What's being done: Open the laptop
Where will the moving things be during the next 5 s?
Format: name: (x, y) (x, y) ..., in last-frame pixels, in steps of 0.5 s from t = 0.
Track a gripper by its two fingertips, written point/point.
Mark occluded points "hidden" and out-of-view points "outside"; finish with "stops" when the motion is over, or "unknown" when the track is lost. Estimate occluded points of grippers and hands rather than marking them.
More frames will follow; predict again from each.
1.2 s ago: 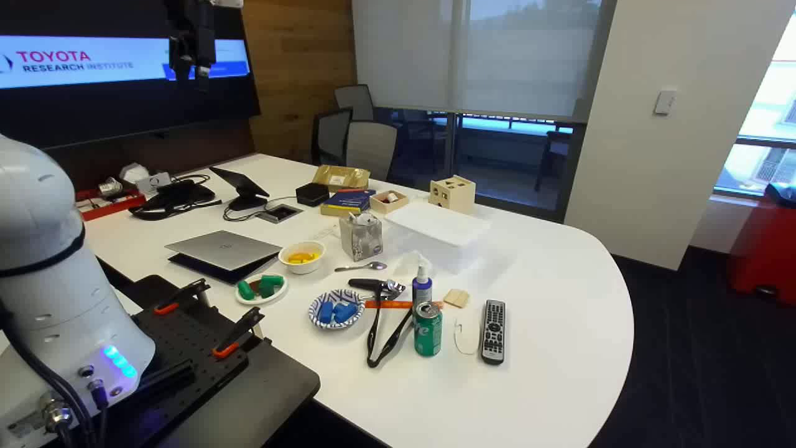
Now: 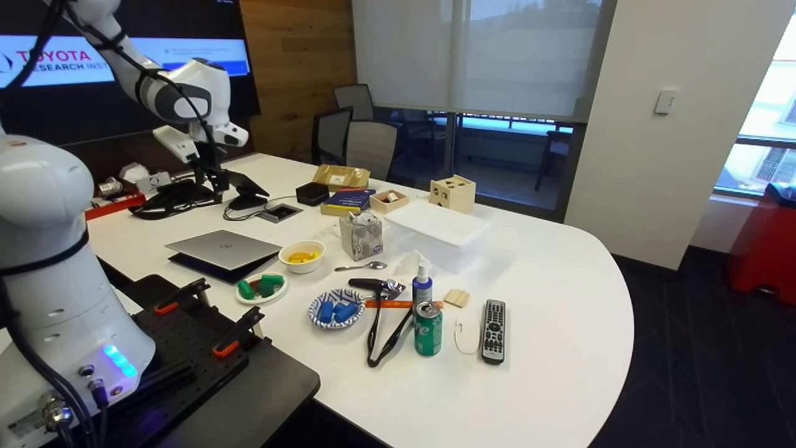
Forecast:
gripper: (219, 199)/(201, 184) (225, 245)/(211, 224) (235, 268)/(221, 245) (232, 275)/(220, 251) (232, 280)/(222, 256) (232, 275)/(223, 251) (230, 272)/(221, 247) (230, 266)/(218, 242) (232, 251)/(218, 228) (231, 243)/(216, 221) (225, 244)/(212, 220)

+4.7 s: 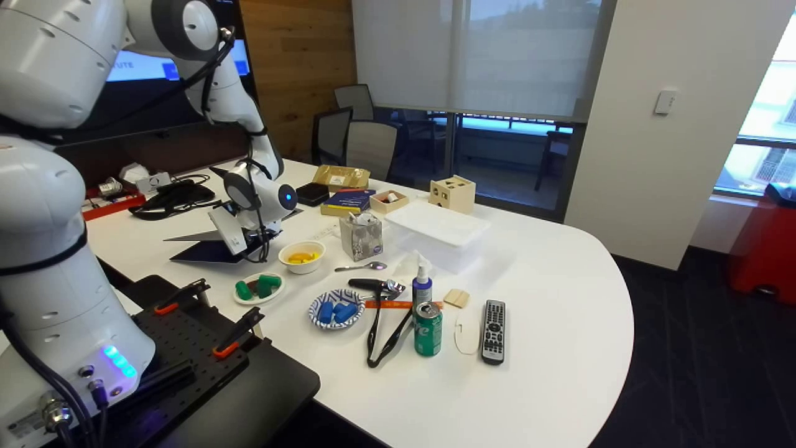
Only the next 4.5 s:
silver laptop: (226, 245) (225, 245) (226, 243) (227, 242) (230, 240) (234, 237) (241, 233) (254, 231) stops
gripper: (229, 244)/(214, 221) (226, 243)/(216, 218) (234, 238)/(229, 213) (243, 235)/(239, 210) (250, 231)/(248, 207) (254, 216)/(251, 192) (260, 205)/(254, 181) (282, 203)/(274, 179) (287, 200)/(278, 177) (285, 207)/(276, 185)

